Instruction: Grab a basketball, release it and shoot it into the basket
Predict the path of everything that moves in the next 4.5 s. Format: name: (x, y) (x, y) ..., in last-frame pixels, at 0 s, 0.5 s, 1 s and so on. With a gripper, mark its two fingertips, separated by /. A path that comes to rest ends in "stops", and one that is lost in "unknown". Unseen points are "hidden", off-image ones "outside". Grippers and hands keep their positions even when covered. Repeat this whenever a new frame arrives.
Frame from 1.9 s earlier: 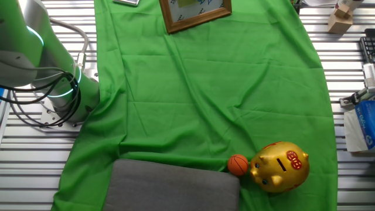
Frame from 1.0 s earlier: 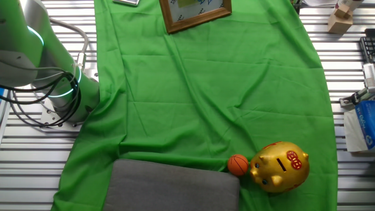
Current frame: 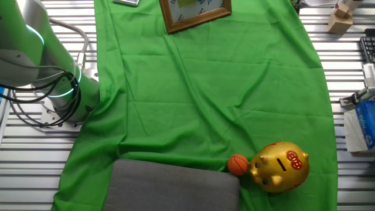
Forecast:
gripper: outside outside (230, 4)/(230, 4) (246, 25)/(246, 25) (251, 35)/(251, 35) (249, 35)/(249, 35) (249, 36)/(249, 36) (251, 36)/(251, 36) (259, 49)/(259, 49) (262, 57)/(262, 57)

